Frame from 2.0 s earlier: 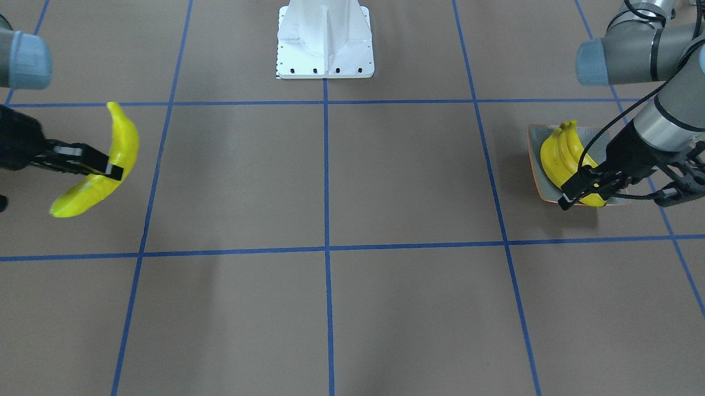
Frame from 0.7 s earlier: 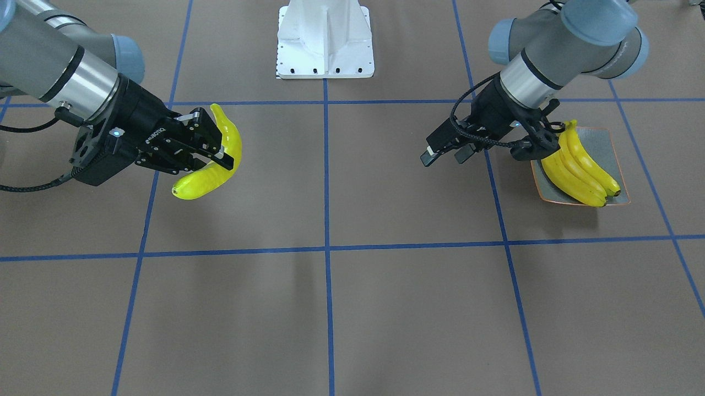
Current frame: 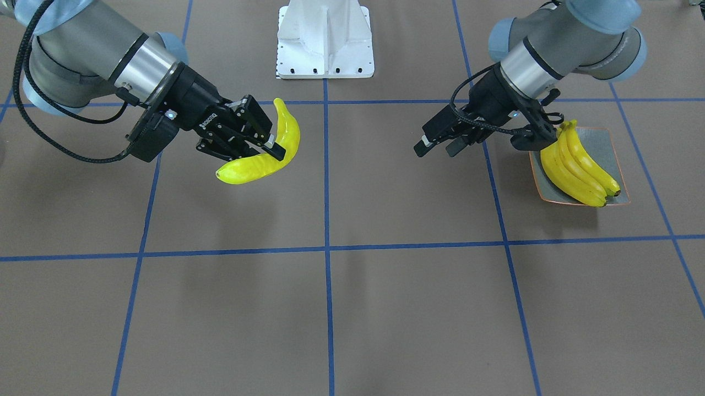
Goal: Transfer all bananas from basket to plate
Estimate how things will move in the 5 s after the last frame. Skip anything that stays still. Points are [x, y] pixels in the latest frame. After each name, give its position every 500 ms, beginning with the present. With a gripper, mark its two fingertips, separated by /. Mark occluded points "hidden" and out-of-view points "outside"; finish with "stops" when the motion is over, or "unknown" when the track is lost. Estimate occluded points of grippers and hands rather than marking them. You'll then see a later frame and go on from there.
single yellow banana: [269, 152] [296, 115] [303, 97] [306, 92] [309, 90] [311, 88] [311, 90] [311, 91] [311, 89] [305, 85] [306, 85]
robot's left gripper: [448, 154]/[419, 153] [429, 136]/[406, 133] [411, 112]/[398, 113] [389, 96]/[386, 101] [372, 84]/[372, 91] [354, 73]/[353, 81] [348, 67]/[348, 73] [338, 67]/[340, 74] [334, 69]/[339, 78] [335, 76]/[339, 86] [330, 75]/[333, 85]
robot's right gripper: [283, 159]/[270, 168] [311, 122]/[302, 130] [314, 104]/[307, 111] [322, 96]/[317, 102] [321, 98]/[318, 104] [320, 99]/[318, 105] [319, 102]/[317, 107] [319, 104]/[318, 107] [318, 102]/[318, 104] [311, 98]/[312, 100] [312, 98]/[312, 100]

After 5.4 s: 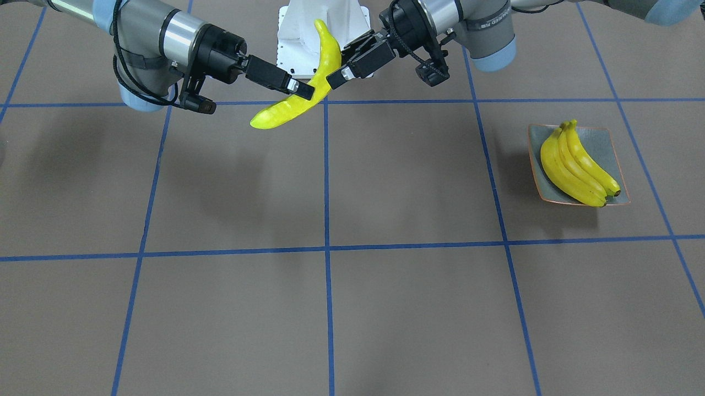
single yellow banana: [307, 85] [309, 83] [310, 83] [310, 84] [310, 85] [311, 86] [356, 100] [407, 117] [466, 129] [530, 137] [590, 145]
robot's left gripper: [327, 73]/[330, 84] [324, 74]/[326, 84] [320, 81]/[321, 88] [320, 82]/[320, 87] [320, 83]/[320, 87] [321, 84]/[321, 88] [342, 101]/[343, 105] [406, 118]/[404, 120] [493, 116]/[488, 114] [570, 124]/[564, 119] [603, 140]/[599, 138]
robot's right gripper: [314, 98]/[314, 100] [316, 97]/[317, 99] [316, 96]/[317, 98] [316, 97]/[316, 99] [311, 96]/[312, 101] [302, 97]/[304, 103] [272, 119]/[271, 129] [240, 164]/[222, 175] [200, 200]/[168, 208] [159, 218]/[117, 226] [151, 221]/[108, 228]

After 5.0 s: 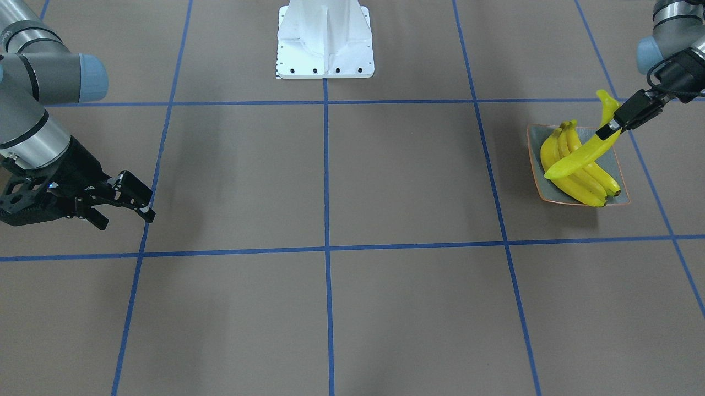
single yellow banana: [589, 145] [594, 143] [599, 143] [602, 145] [602, 145] [601, 145] [600, 145] [602, 147] [598, 149] [583, 152] [574, 154]
robot's left gripper: [603, 140]/[598, 138] [606, 137]/[604, 138] [610, 137]/[610, 139] [612, 139]/[614, 142] [612, 138]/[614, 142] [610, 138]/[613, 142] [608, 141]/[611, 144] [609, 143]/[613, 147] [610, 143]/[614, 147] [611, 137]/[617, 145] [614, 133]/[622, 144]

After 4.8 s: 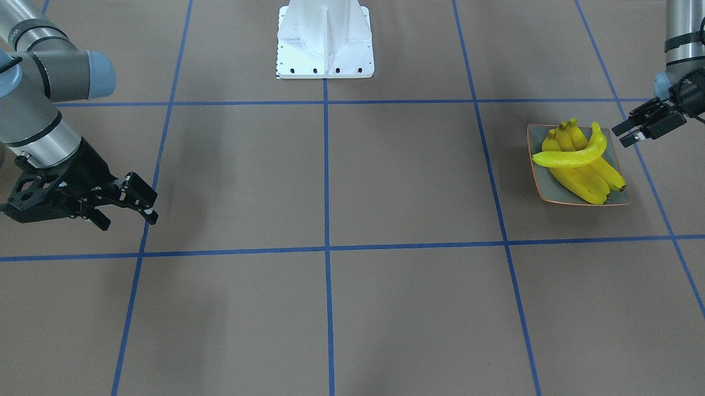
robot's left gripper: [613, 135]/[620, 144] [616, 136]/[625, 146] [671, 160]/[681, 162] outside outside outside outside outside outside outside outside
robot's right gripper: [154, 223]/[110, 229] [154, 223]/[110, 228] [125, 230]/[77, 234] [70, 235]/[14, 239] [25, 231]/outside outside outside outside outside outside outside

